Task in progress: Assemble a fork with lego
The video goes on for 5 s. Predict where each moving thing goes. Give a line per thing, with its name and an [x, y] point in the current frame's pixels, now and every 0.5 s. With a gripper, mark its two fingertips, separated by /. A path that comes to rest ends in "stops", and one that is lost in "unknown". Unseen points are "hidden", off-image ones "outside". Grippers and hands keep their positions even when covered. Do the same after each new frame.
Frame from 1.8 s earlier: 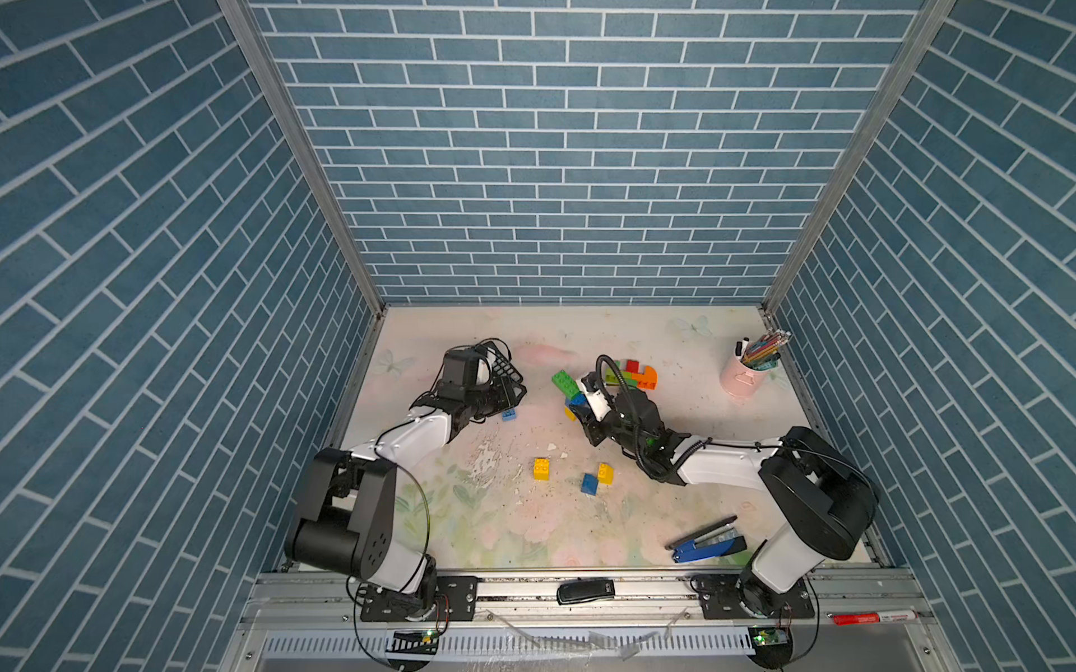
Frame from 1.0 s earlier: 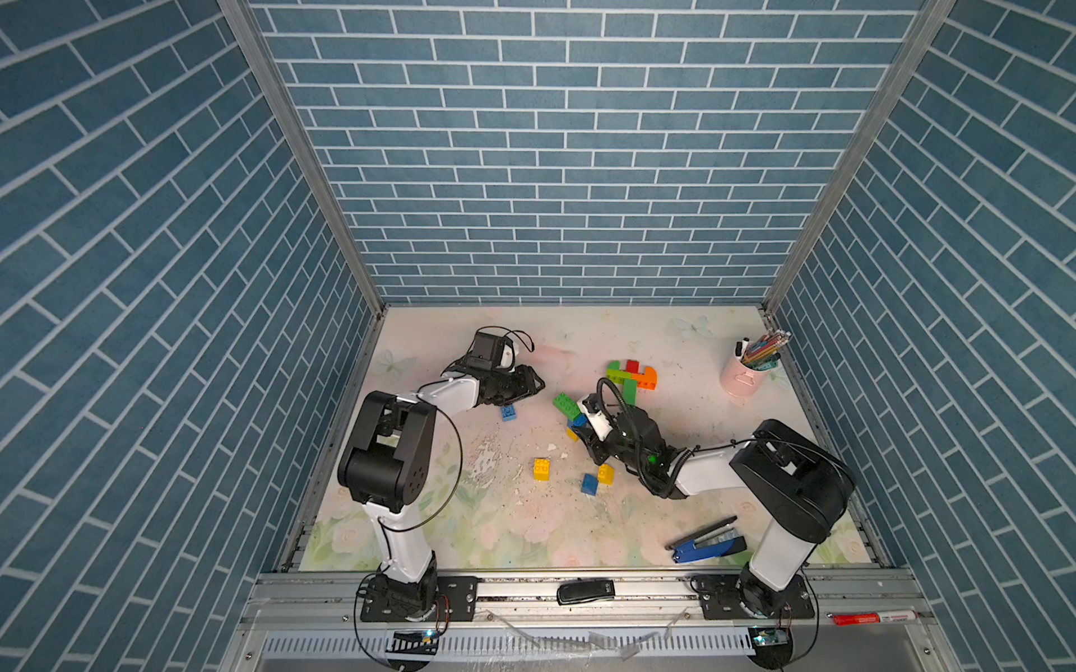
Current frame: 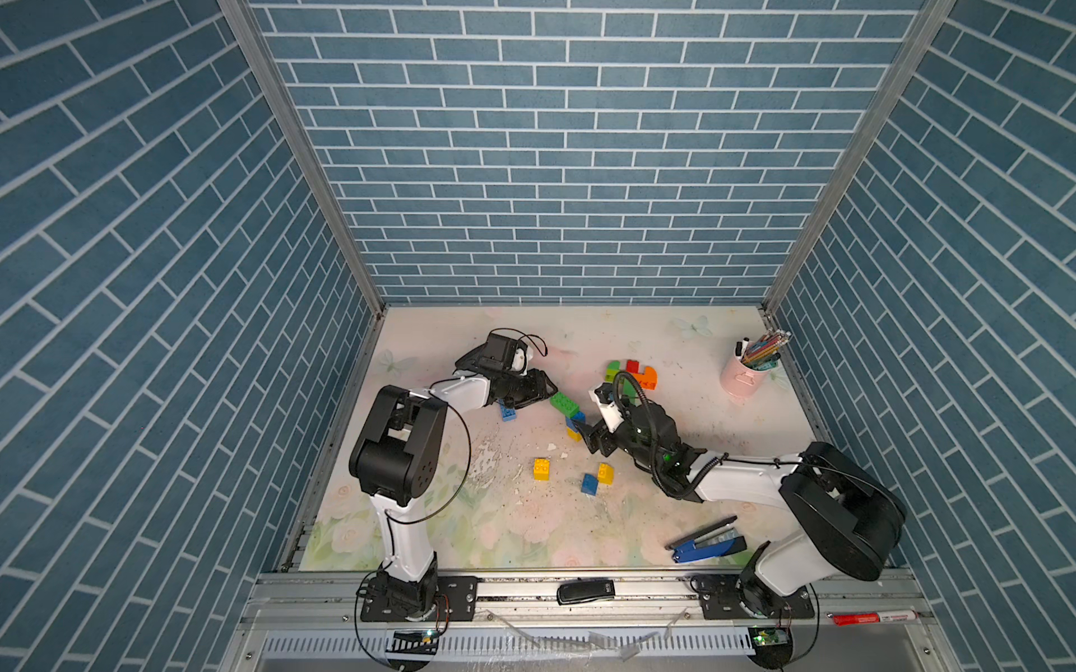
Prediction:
long light blue lego brick: [509, 412] [509, 412] [509, 412] [509, 412] [507, 412] [508, 376] [547, 341] [579, 333] [585, 335] stops
robot's left gripper: [542, 396]/[557, 391] [547, 397]/[562, 392] [530, 392]/[551, 387] [492, 400]/[521, 394] [495, 410]/[517, 406] [502, 394]/[514, 392] [538, 325]/[545, 327] [583, 330]/[586, 338] stops
robot's right gripper: [573, 421]/[598, 399] [581, 415]/[610, 395] [587, 393]/[625, 377] [587, 388]/[627, 373] [590, 393]/[629, 380] [600, 387]/[637, 375] [612, 319]/[627, 317] [596, 314]/[590, 306] [595, 320]/[589, 311] [589, 331]/[582, 319] [586, 331]/[582, 322]

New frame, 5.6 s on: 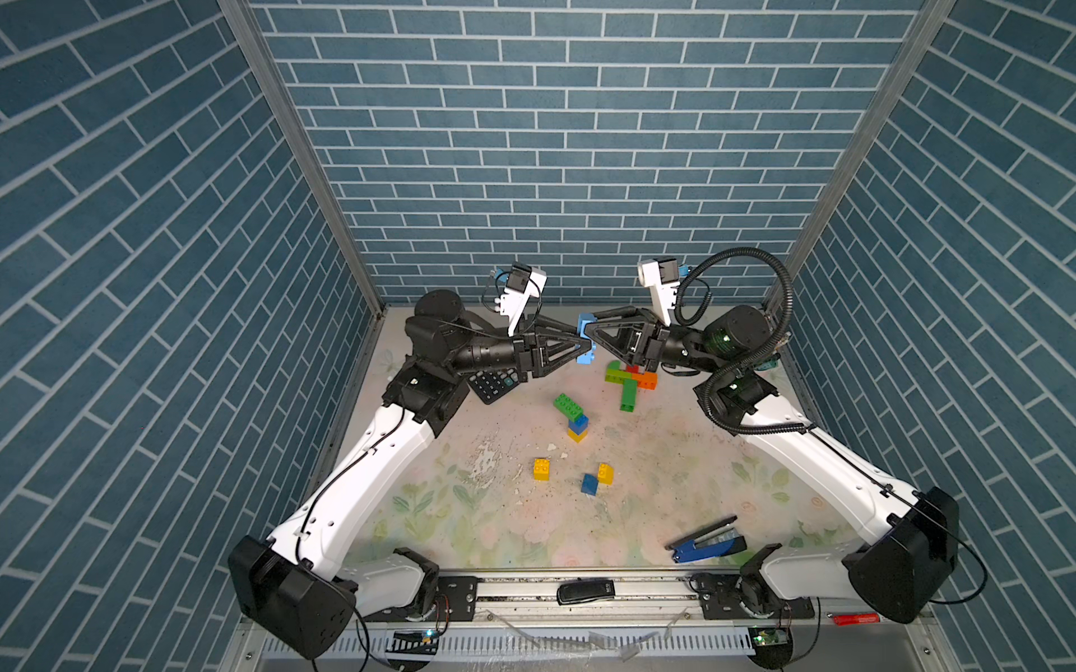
long light blue lego brick: [587, 339] [590, 339] [615, 391] [619, 445] [600, 435] [594, 431] stops
robot's left gripper: [587, 336]/[590, 344] [586, 333]/[592, 351] [536, 376]/[558, 378] [522, 400]/[538, 393] [534, 390]/[546, 382] [542, 395]/[553, 387] stops
robot's right gripper: [587, 326]/[583, 319] [589, 327]/[589, 320] [608, 387]/[621, 384] [603, 438]/[615, 432] [585, 427]/[596, 420] [580, 427]/[591, 420] stops

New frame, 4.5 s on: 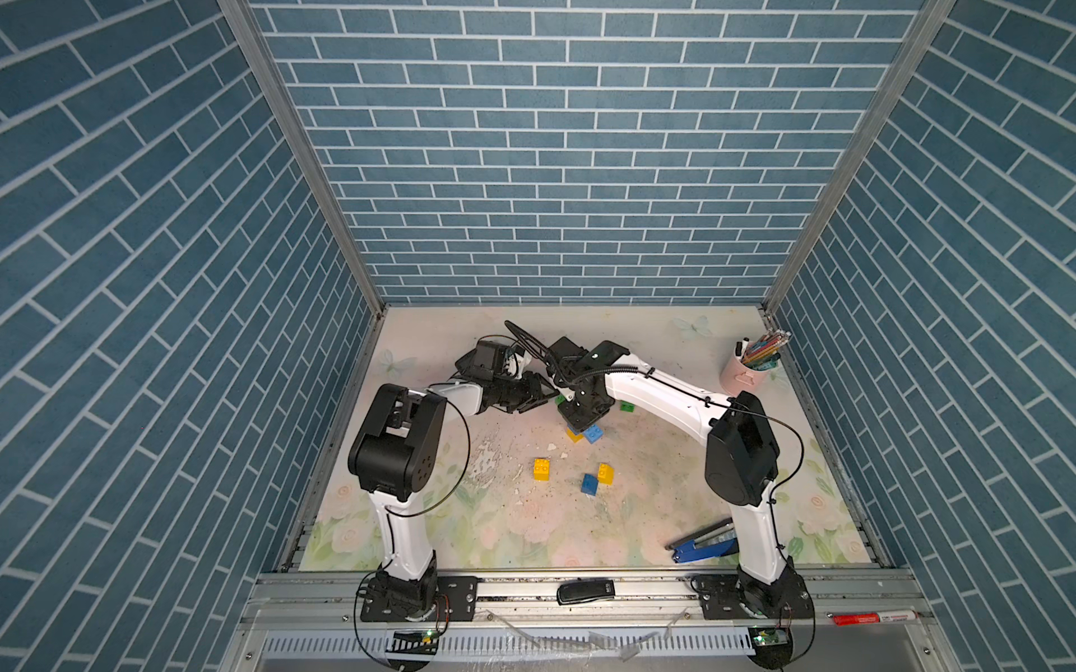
square yellow lego brick: [541, 469] [541, 469] [541, 469] [541, 469] [541, 469] [541, 469] [541, 469] [541, 469] [544, 466] [587, 421] [585, 410]
robot's left gripper: [548, 398]/[559, 392] [548, 398]/[559, 392] [548, 398]/[559, 392] [542, 397]/[554, 390] [537, 393]/[549, 385] [514, 400]/[527, 391] [490, 402]/[501, 392] [490, 400]/[502, 390] [491, 400]/[502, 391] [524, 403]/[538, 399] [542, 424]/[557, 422]
robot's right gripper: [575, 427]/[586, 419] [574, 427]/[584, 419] [562, 428]/[591, 409] [593, 445]/[621, 427] [589, 478]/[599, 460] [541, 484]/[549, 459] [534, 480]/[542, 454] [536, 479]/[542, 459] [536, 472]/[541, 459] [581, 408]/[593, 399] [578, 407]/[589, 400]

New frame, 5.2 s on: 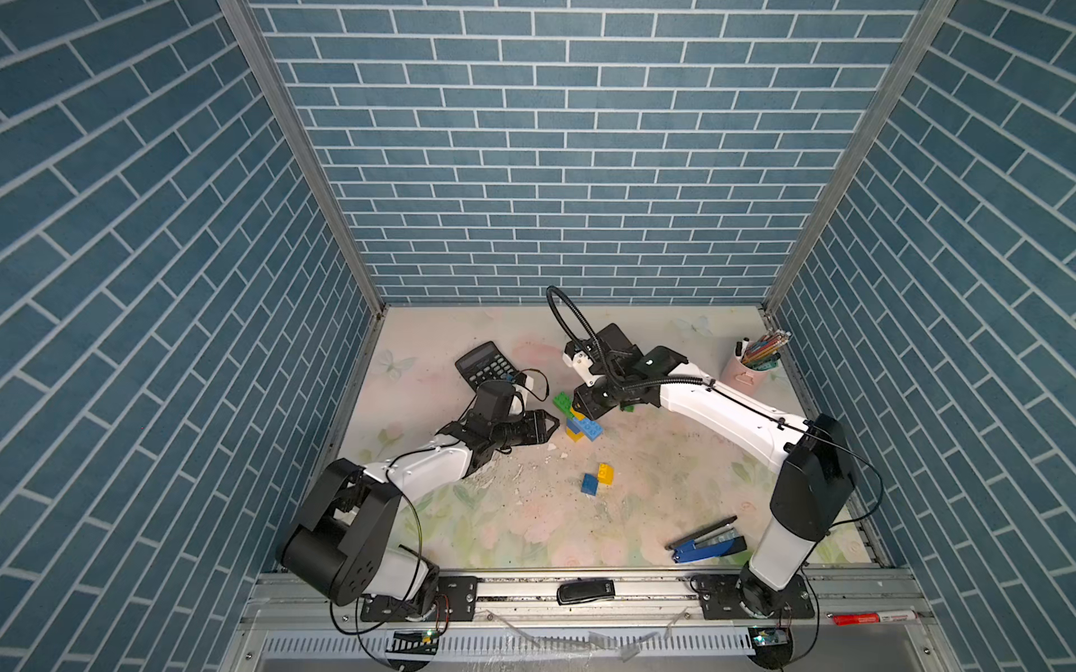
robot's right gripper: [574, 407]/[585, 400] [573, 411]/[583, 403] [571, 409]/[581, 401] [569, 411]/[579, 403] [568, 415]/[578, 407] [568, 417]/[577, 407] [561, 429]/[585, 406] [586, 437]/[611, 411] [594, 485]/[606, 461] stops

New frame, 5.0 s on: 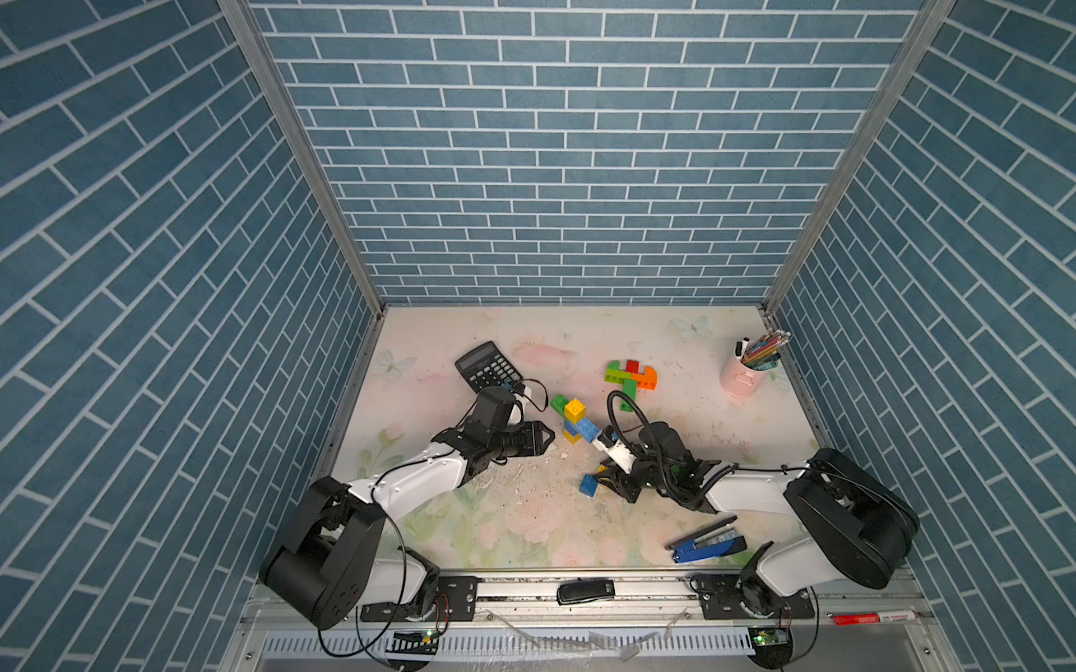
rounded yellow lego brick: [605, 472] [603, 451] [600, 428] [600, 420] [600, 420] [595, 419] stops
robot's left gripper: [538, 437]/[554, 436] [544, 417]/[559, 416] [556, 391]/[571, 390] [567, 392]/[579, 392] [568, 400]/[579, 399] stops
robot's right gripper: [595, 477]/[601, 467] [602, 455]/[609, 444] [598, 431]/[606, 421] [590, 421]/[599, 412] [593, 424]/[601, 415] [586, 420]/[595, 411] stops

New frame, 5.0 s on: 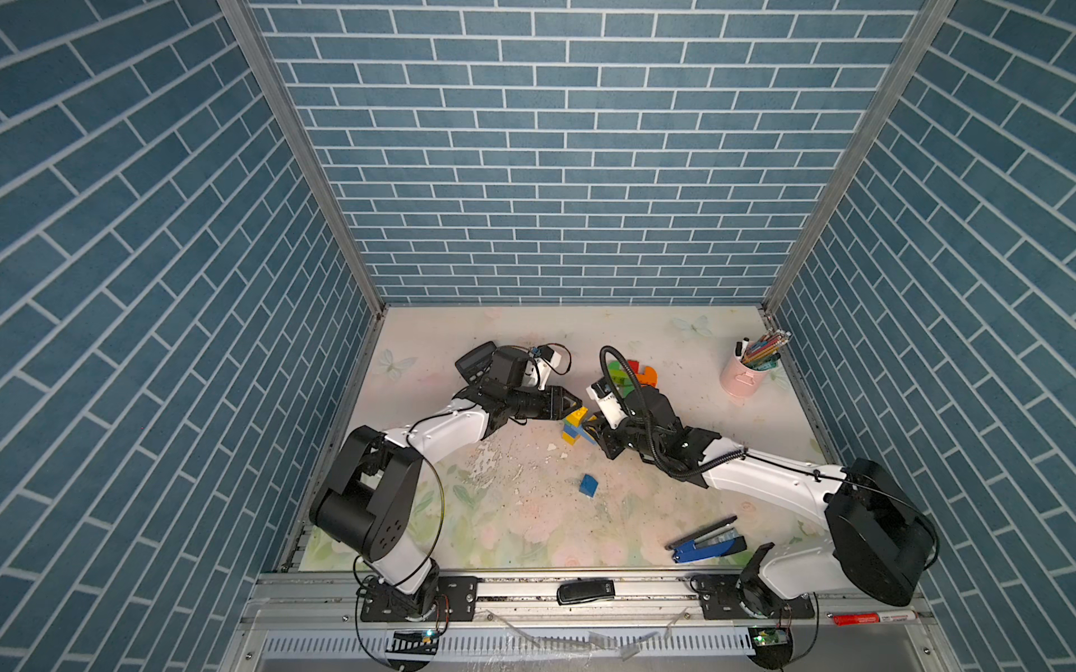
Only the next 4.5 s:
robot's right gripper: [584, 425]/[594, 417] [584, 426]/[593, 418] [583, 428]/[592, 419] [583, 429]/[592, 421] [583, 428]/[592, 420] [583, 428]/[593, 420] [576, 437]/[605, 412] [591, 406]/[623, 396] [592, 402]/[610, 413] [591, 403]/[603, 421]

